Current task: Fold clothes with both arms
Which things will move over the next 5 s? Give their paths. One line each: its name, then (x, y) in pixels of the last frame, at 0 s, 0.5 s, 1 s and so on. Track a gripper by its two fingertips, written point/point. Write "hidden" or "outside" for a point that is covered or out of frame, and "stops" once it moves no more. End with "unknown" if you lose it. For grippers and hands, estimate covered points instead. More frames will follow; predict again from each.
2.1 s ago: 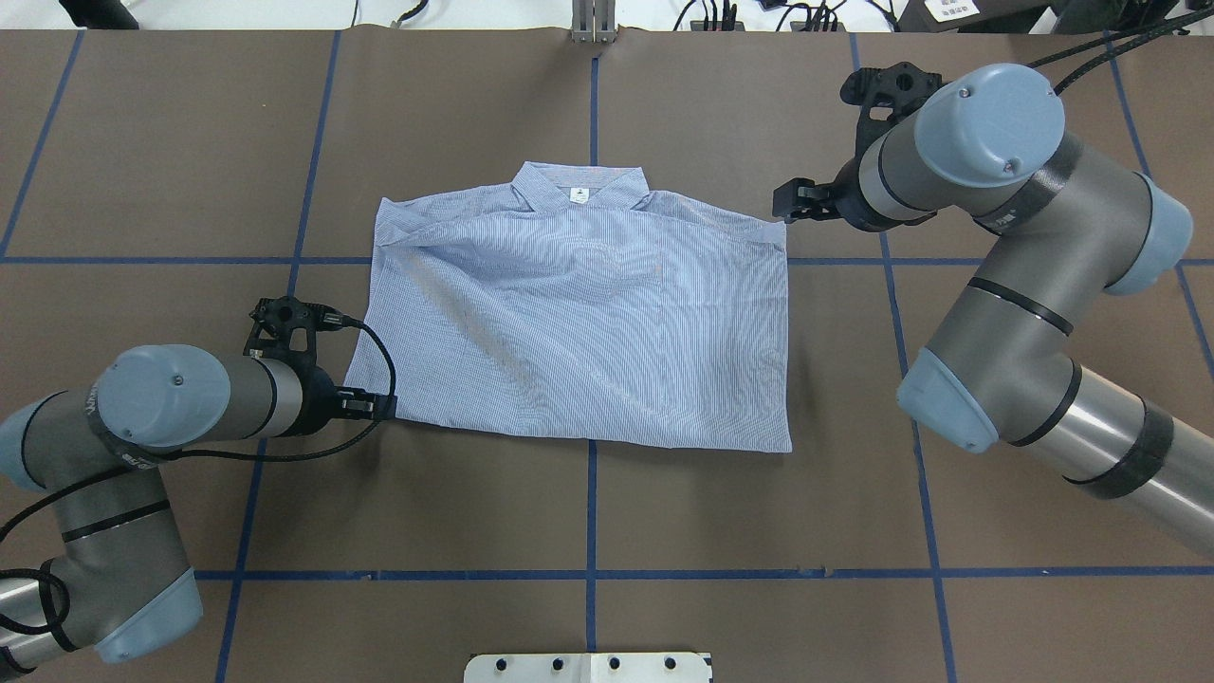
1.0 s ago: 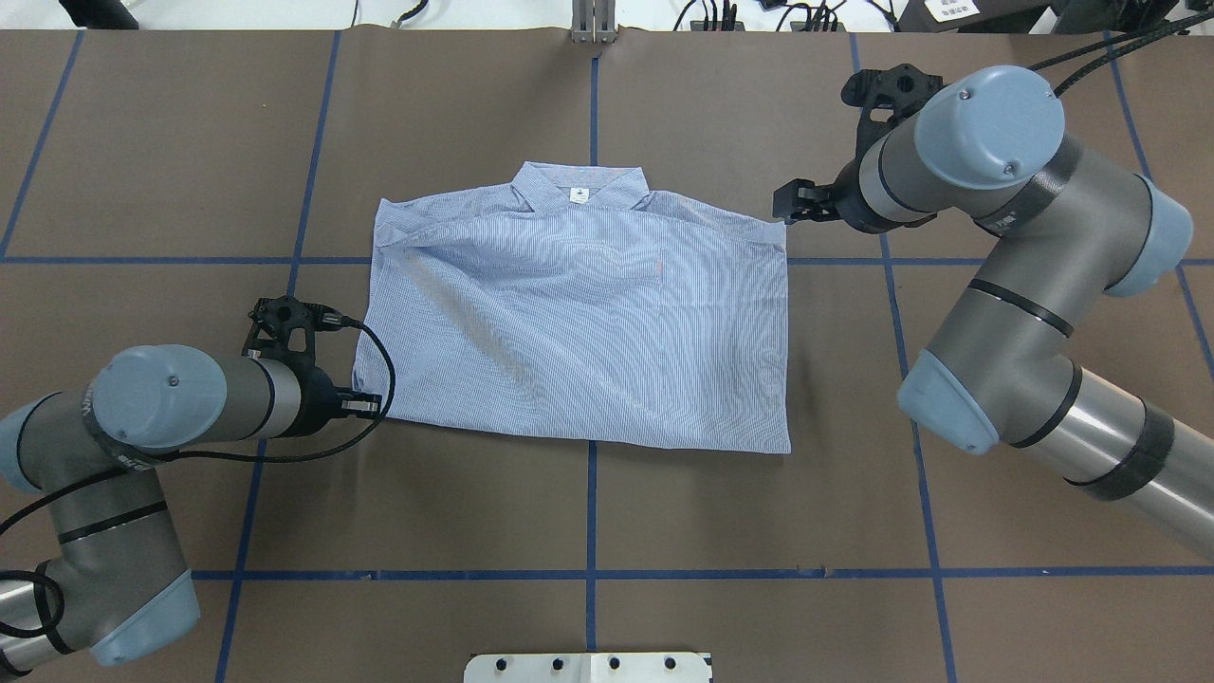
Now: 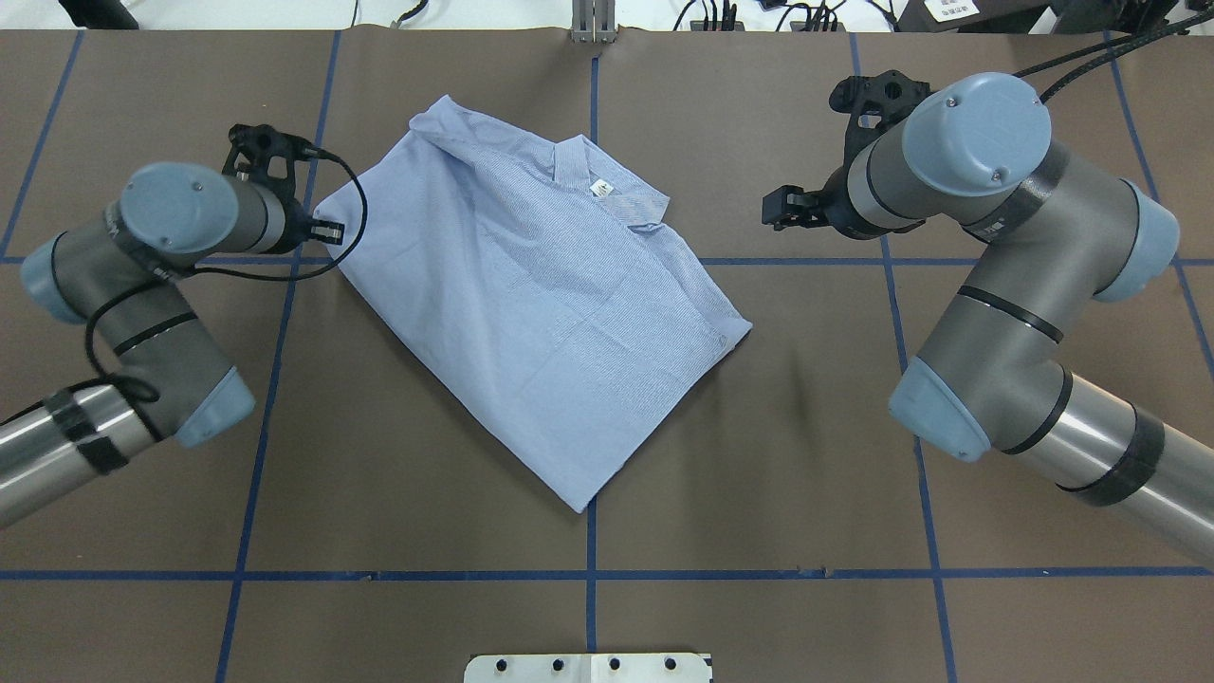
light blue striped shirt: (539, 292) (535, 278) (530, 263) (527, 252) (527, 252) (527, 252) (527, 252) (527, 252) (528, 256) (532, 265) (533, 268)
robot's left gripper: (319, 230)/(321, 231) (380, 125)/(381, 125) (365, 107)/(397, 115) (327, 128)/(386, 145) (324, 135)/(383, 151) (309, 147)/(369, 163) (308, 148)/(368, 164) (309, 147)/(368, 164) (319, 153)/(378, 166) (344, 299)/(402, 300) (383, 424)/(441, 413)
robot's right gripper: (778, 223)/(853, 228) (759, 225)/(834, 231) (703, 256)/(777, 273) (650, 336)/(717, 369) (635, 364)/(698, 397) (628, 361)/(688, 390) (634, 365)/(678, 386) (641, 370)/(643, 371) (639, 368)/(641, 369) (643, 382)/(644, 383) (645, 384)/(646, 385)

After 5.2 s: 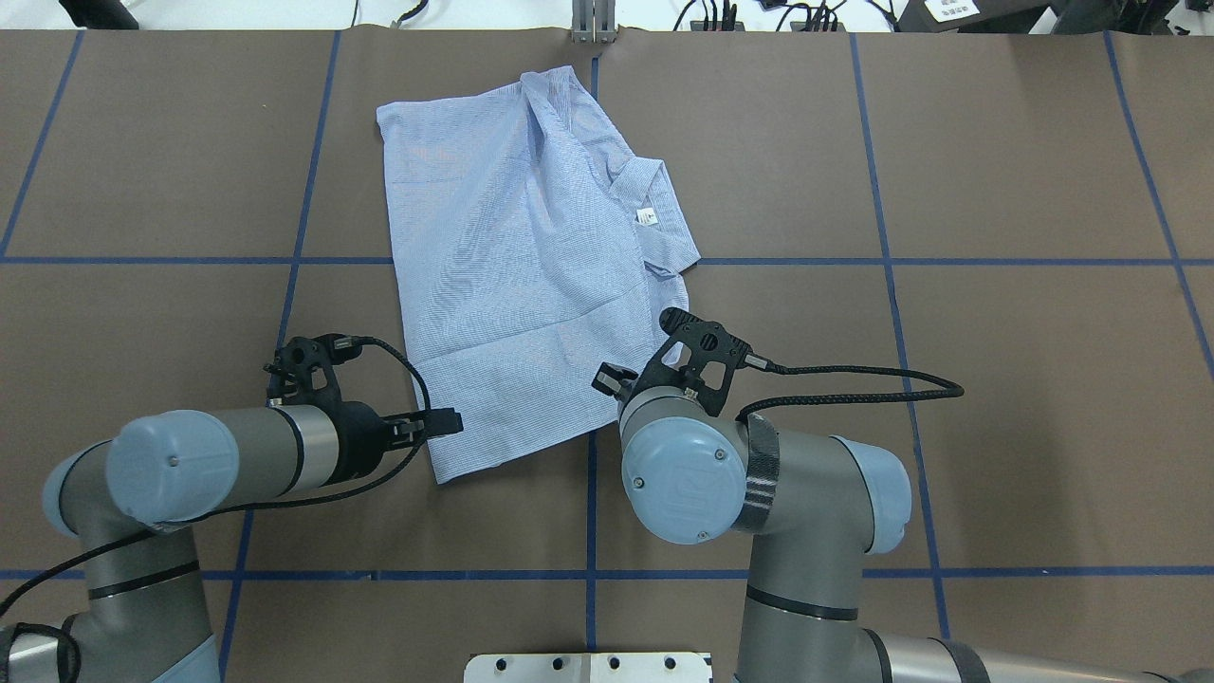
light blue striped shirt: (533, 268) (533, 268) (533, 268) (533, 268) (533, 268) (533, 268) (533, 268) (533, 268) (552, 310) (574, 366) (576, 366)
robot's left gripper: (405, 432)/(459, 420) (430, 434)/(477, 423) (432, 441)/(480, 430) (430, 457)/(480, 447) (431, 466)/(479, 456) (436, 469)/(479, 461) (443, 469)/(475, 462) (461, 464)/(462, 464) (463, 473)/(464, 473) (433, 509)/(434, 509) (449, 404)/(450, 404)
robot's right gripper: (645, 384)/(646, 385) (645, 384)/(646, 385) (645, 384)/(647, 385) (647, 384)/(649, 385) (647, 385)/(649, 385) (647, 385)/(649, 385) (646, 384)/(648, 385) (646, 384)/(648, 385) (674, 414)/(676, 414) (717, 463)/(719, 464) (704, 381)/(706, 382)

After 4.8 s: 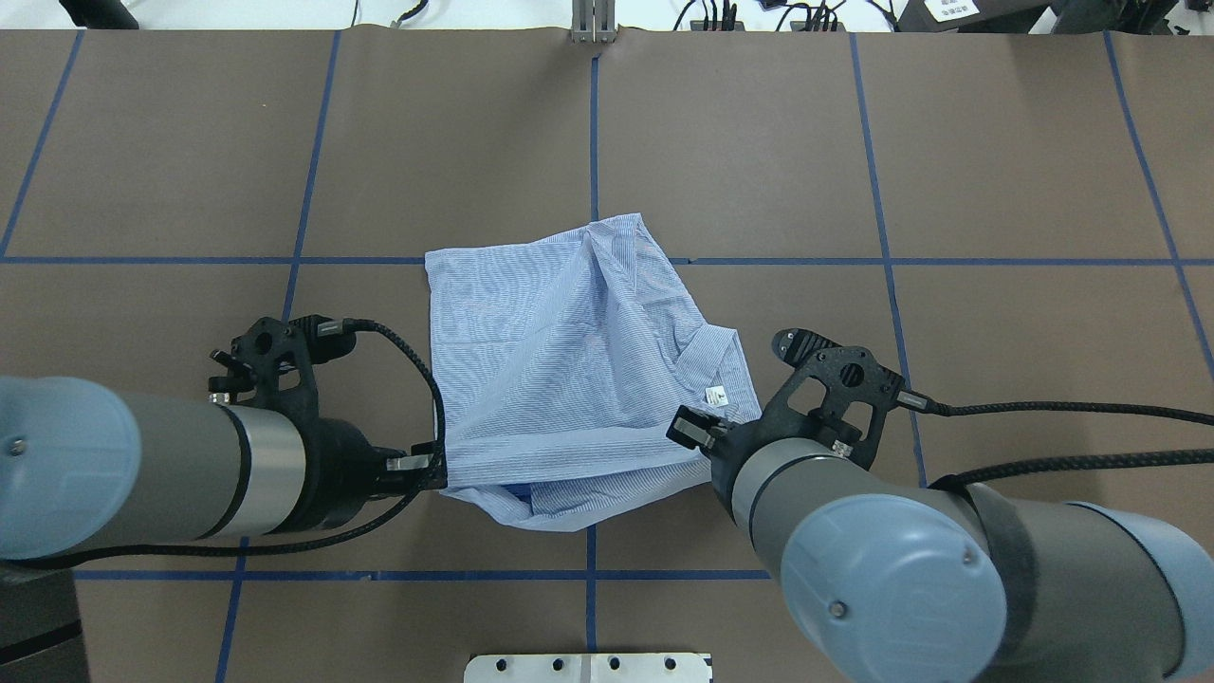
light blue striped shirt: (579, 378) (572, 348) (566, 332) (561, 313) (560, 299) (567, 287) stops
robot's left gripper: (442, 467)/(443, 467) (429, 317)/(430, 317) (435, 255)/(437, 255) (456, 242)/(457, 242) (450, 243)/(451, 243) (437, 221)/(444, 221) (377, 205)/(437, 214) (271, 197)/(341, 226) (81, 181)/(150, 227) outside outside
robot's right gripper: (717, 425)/(719, 426) (687, 324)/(689, 325) (636, 256)/(637, 257) (629, 237)/(630, 238) (638, 236)/(639, 237) (649, 214)/(651, 215) (665, 173)/(717, 188) (829, 167)/(907, 168) (1112, 228)/(1190, 213) outside outside

